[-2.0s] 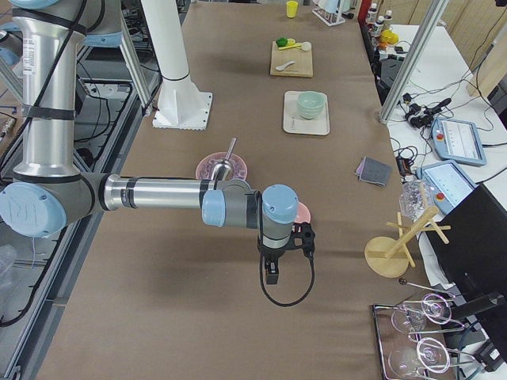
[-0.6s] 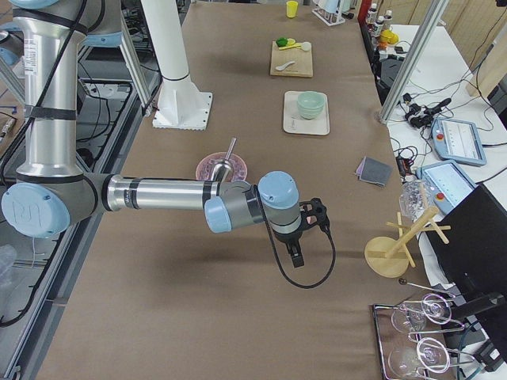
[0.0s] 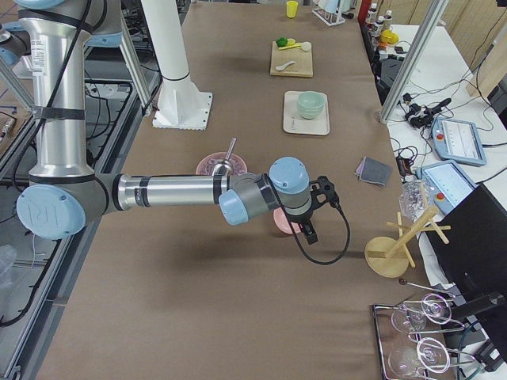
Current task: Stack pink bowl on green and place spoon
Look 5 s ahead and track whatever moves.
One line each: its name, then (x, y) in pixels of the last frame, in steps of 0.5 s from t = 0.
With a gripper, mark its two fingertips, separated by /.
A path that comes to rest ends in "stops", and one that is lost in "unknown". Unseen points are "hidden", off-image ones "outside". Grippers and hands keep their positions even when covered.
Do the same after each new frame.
small pink bowl: (292, 218) (292, 218) (293, 217) (294, 216) (296, 212) (306, 172) (316, 131) (316, 112) (314, 102) (311, 93) (311, 97)
robot's right gripper: (298, 213)/(310, 237) (296, 201)/(304, 223) (298, 214)/(302, 235) (297, 224)/(298, 234) (298, 226)/(298, 227) (313, 190)/(314, 191) (320, 141)/(321, 142) (314, 104)/(314, 105) (310, 98)/(310, 99) (312, 101)/(312, 102) (312, 105)/(312, 106)

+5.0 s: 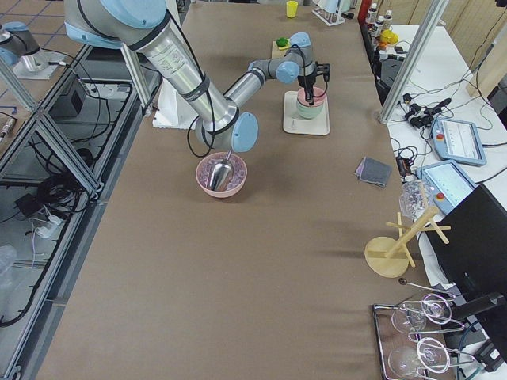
robot's left gripper: outside outside outside outside outside (293, 8)/(297, 13) (293, 34)/(299, 39) (290, 48)/(296, 55) (288, 54)/(294, 62) (286, 59)/(292, 67) (289, 64)/(290, 65)
robot's right gripper: (312, 105)/(312, 106) (311, 106)/(311, 107) (311, 105)/(311, 107) (316, 97)/(315, 107) (324, 100)/(325, 115) (335, 127)/(339, 144) (342, 170)/(347, 191) (321, 218)/(325, 243) (305, 240)/(307, 266) (302, 242)/(304, 269) (302, 242)/(304, 269)

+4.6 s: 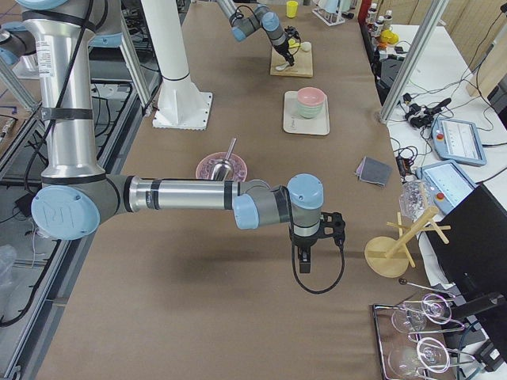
white spoon: (284, 66) (286, 66) (287, 66) (294, 72) (302, 82) (310, 91) (313, 93) stops
robot's left gripper: (286, 60)/(292, 67) (289, 64)/(290, 65) (292, 64)/(293, 65) (304, 68)/(306, 68) (319, 80)/(322, 81) (316, 88)/(319, 89) (314, 90)/(316, 91) (313, 90)/(317, 91) (306, 83)/(317, 90) (296, 51)/(300, 62) (304, 13)/(301, 26)

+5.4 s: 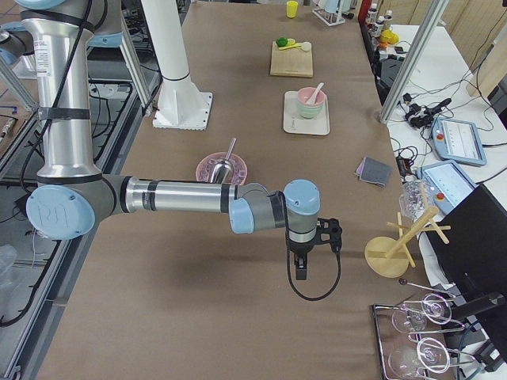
robot's right gripper: (299, 249)/(301, 276) (299, 250)/(301, 278) (293, 248)/(294, 276) (279, 254)/(279, 282) (271, 259)/(270, 288) (271, 260)/(270, 289) (271, 260)/(270, 288) (268, 261)/(266, 290) (262, 264)/(260, 293) (261, 265)/(258, 294) (259, 267)/(256, 296)

